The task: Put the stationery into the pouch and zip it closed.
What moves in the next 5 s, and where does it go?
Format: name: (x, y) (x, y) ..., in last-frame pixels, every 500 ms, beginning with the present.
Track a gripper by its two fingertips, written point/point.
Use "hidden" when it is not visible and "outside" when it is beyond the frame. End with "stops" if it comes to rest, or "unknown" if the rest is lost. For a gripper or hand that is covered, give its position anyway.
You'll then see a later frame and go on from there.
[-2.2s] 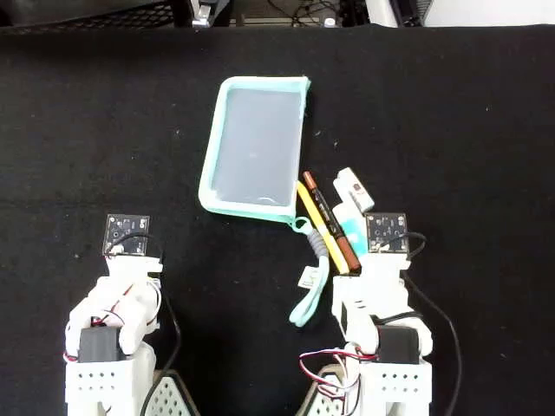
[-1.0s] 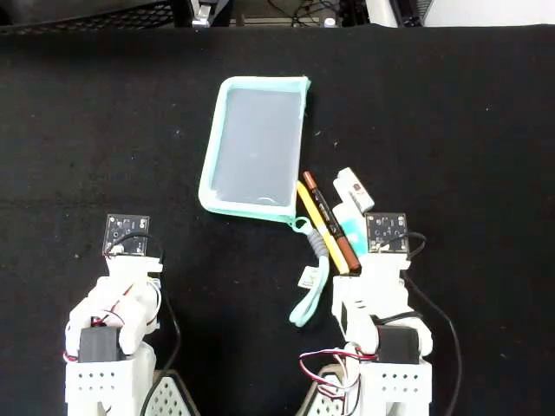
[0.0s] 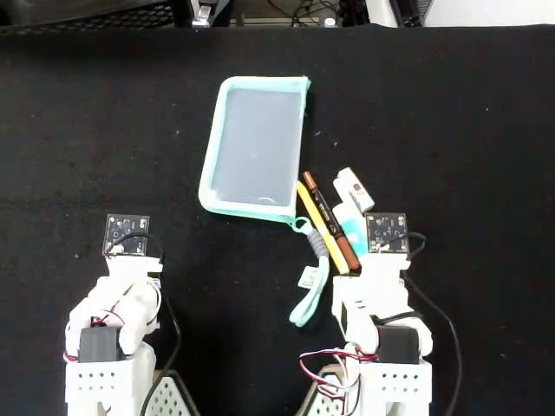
left gripper: (144, 252)/(136, 252) (165, 223)/(156, 224) (164, 224)/(139, 225) (166, 222)/(126, 224) stops
right gripper: (368, 251)/(376, 251) (369, 248)/(378, 248) (317, 252)/(332, 245) (306, 249)/(337, 236) (305, 245)/(336, 231) (306, 241)/(334, 228) (308, 240)/(334, 228) (310, 246)/(332, 236) (304, 248)/(318, 241) (296, 250)/(307, 245) (291, 250)/(302, 245)

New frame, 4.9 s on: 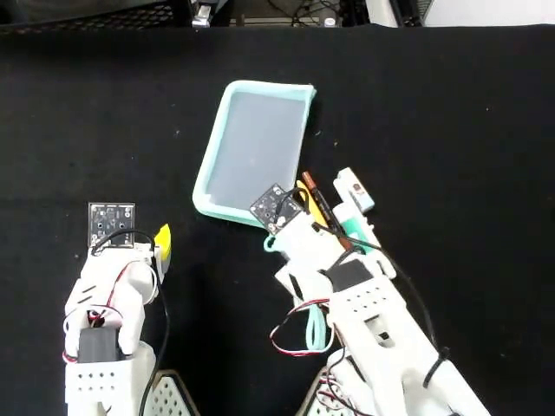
translucent mint zipper pouch: (255, 155) (255, 155) (255, 155) (263, 173) (257, 180) (242, 176) (231, 174) (220, 172) (220, 214) (224, 224) (226, 210)
left gripper: (167, 223)/(126, 224) (167, 223)/(126, 224) (170, 230)/(135, 231) (171, 210)/(134, 211) (164, 190)/(125, 194) (157, 173)/(122, 183) (153, 149)/(122, 168) (150, 124)/(123, 153) (146, 123)/(121, 152) (140, 130)/(105, 157) (165, 151)/(122, 165)
right gripper: (292, 250)/(303, 244) (288, 252)/(298, 247) (293, 251)/(304, 246) (300, 242)/(311, 236) (276, 197)/(288, 190) (248, 168)/(259, 161) (230, 169)/(241, 162) (212, 169)/(222, 162) (195, 194)/(206, 183) (192, 170)/(204, 155) (193, 136)/(206, 123)

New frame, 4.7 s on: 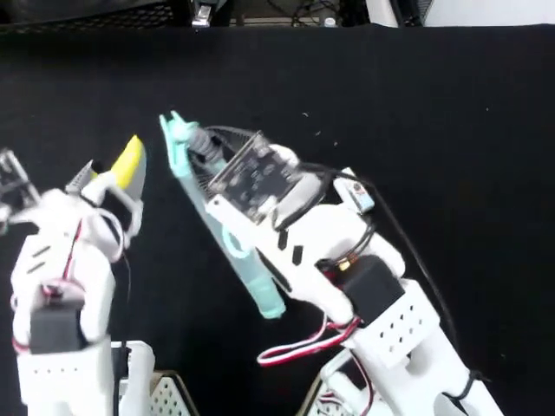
translucent mint zipper pouch: (226, 214) (225, 208) (234, 221) (231, 220) (233, 211) (232, 203) (225, 186) (205, 168) (209, 173) (180, 171) (187, 196)
left gripper: (136, 135)/(95, 160) (185, 162)/(140, 168) (191, 166)/(146, 171) (191, 166)/(146, 171) (193, 163)/(146, 171) (193, 162)/(146, 171) (192, 161)/(146, 171) (186, 162)/(140, 172) (190, 160)/(143, 171) (180, 165)/(136, 169) (167, 155)/(122, 166)
right gripper: (194, 146)/(206, 130) (192, 129)/(206, 119) (200, 178)/(212, 167) (212, 166)/(223, 157) (215, 152)/(227, 142) (217, 133)/(229, 124) (205, 110)/(218, 102) (194, 106)/(207, 97) (199, 153)/(211, 145) (196, 159)/(207, 150) (192, 177)/(203, 166)

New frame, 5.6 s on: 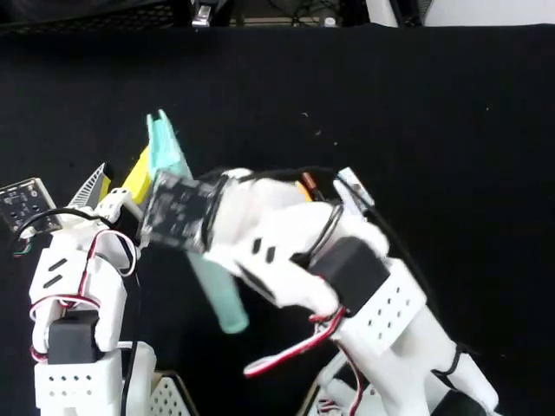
translucent mint zipper pouch: (196, 225) (203, 204) (210, 182) (223, 146) (213, 164) (204, 177) (198, 177) (201, 162) (207, 159) (209, 157) (204, 157)
left gripper: (152, 144)/(106, 162) (149, 147)/(101, 164) (145, 151)/(96, 167) (151, 148)/(103, 163) (159, 151)/(112, 163) (159, 158)/(109, 170) (148, 144)/(96, 159) (143, 107)/(107, 144) (176, 138)/(140, 169) (191, 135)/(157, 168) (182, 132)/(163, 156)
right gripper: (186, 198)/(199, 186) (197, 167)/(210, 155) (209, 135)/(221, 124) (218, 98)/(232, 87) (208, 133)/(220, 124) (200, 156)/(211, 147) (195, 159)/(206, 150) (205, 145)/(217, 136) (214, 143)/(226, 134) stops

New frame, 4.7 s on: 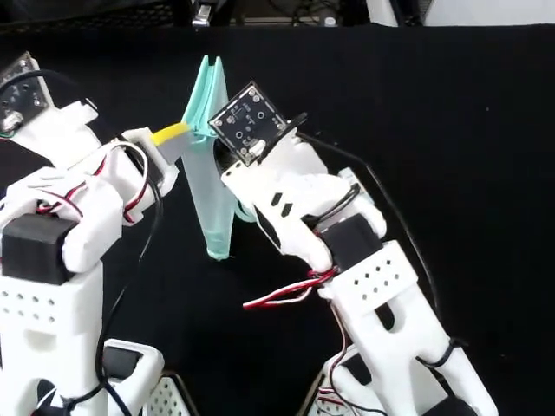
translucent mint zipper pouch: (209, 156) (201, 158) (199, 156) (204, 157) (210, 162) (211, 162) (202, 159) (204, 151) (208, 144) (210, 146) (212, 149)
left gripper: (192, 125)/(160, 160) (176, 137)/(165, 153) (165, 132)/(158, 143) (178, 136)/(171, 147) (200, 153)/(191, 162) (194, 150)/(185, 158) (168, 141)/(162, 150) (178, 141)/(172, 149) (194, 146)/(187, 152) (196, 162)/(188, 167) (197, 177)/(189, 182)
right gripper: (218, 143)/(230, 133) (212, 146)/(225, 137) (220, 142)/(232, 132) (221, 142)/(233, 132) (222, 143)/(234, 132) (233, 140)/(245, 130) (230, 149)/(242, 138) (239, 150)/(252, 139) (250, 150)/(264, 138) (248, 149)/(262, 136) (247, 148)/(260, 135)

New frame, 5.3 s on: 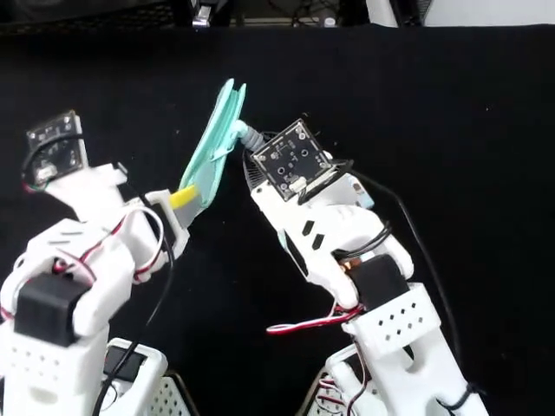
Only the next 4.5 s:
translucent mint zipper pouch: (212, 150) (208, 153) (204, 156) (200, 158) (198, 158) (198, 159) (197, 159) (195, 154) (195, 150) (197, 154)
left gripper: (198, 186)/(190, 191) (174, 168)/(166, 171) (150, 150)/(143, 152) (138, 142)/(131, 143) (144, 148)/(136, 150) stops
right gripper: (245, 147)/(259, 134) (262, 153)/(277, 140) (279, 159)/(294, 146) (285, 170)/(299, 158) (274, 189)/(287, 177) (305, 170)/(319, 157) (321, 169)/(339, 148) (297, 180)/(345, 143) (328, 170)/(386, 140) (347, 155)/(400, 149)

